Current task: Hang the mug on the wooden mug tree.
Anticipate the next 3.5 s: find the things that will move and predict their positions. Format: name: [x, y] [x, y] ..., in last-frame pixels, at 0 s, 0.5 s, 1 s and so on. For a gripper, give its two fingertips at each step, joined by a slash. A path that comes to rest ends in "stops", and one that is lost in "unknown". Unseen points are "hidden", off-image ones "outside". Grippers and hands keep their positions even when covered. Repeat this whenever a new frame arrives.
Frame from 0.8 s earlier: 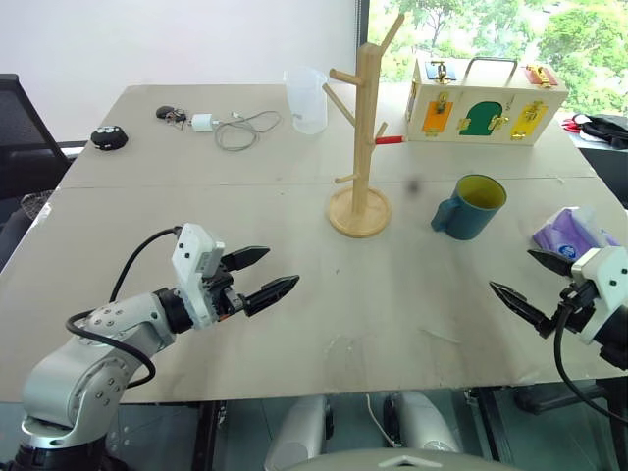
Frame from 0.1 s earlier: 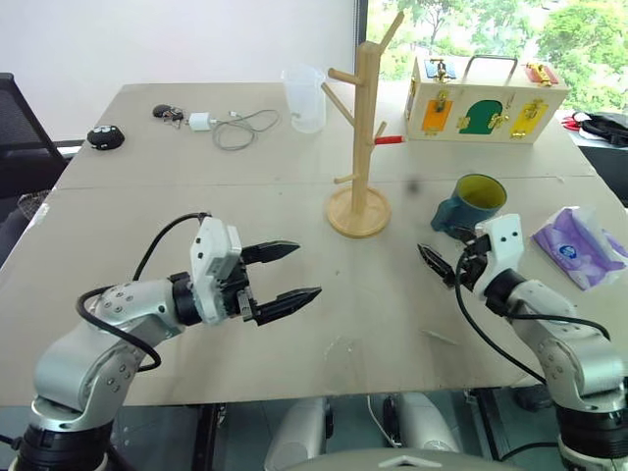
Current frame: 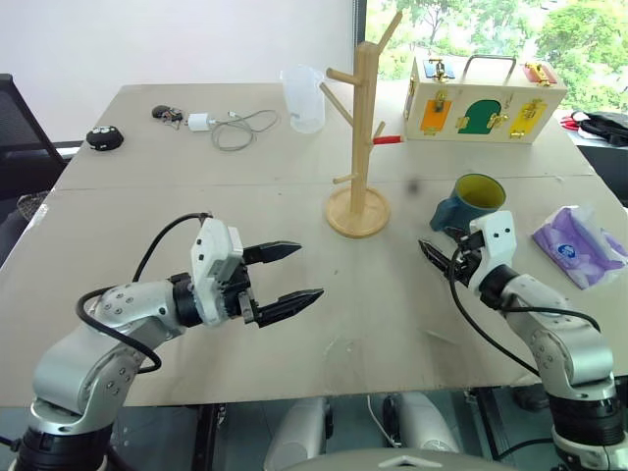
teal mug with yellow-green interior: [470, 207] [466, 206] [462, 199] [443, 134] [427, 122] [412, 127] [400, 165] [403, 170]
left gripper: [302, 245]/[324, 290] [295, 245]/[319, 288] [287, 242]/[314, 284] [285, 229]/[313, 272] [288, 223]/[319, 266] [273, 217]/[307, 262] [248, 217]/[281, 262] [255, 239]/[287, 277]
right gripper: [444, 229]/[419, 240] [439, 218]/[420, 223] [437, 211]/[425, 213] [422, 156]/[406, 162] [407, 147]/[391, 156] [395, 152]/[379, 162] [390, 161]/[364, 184] [437, 178]/[412, 215]

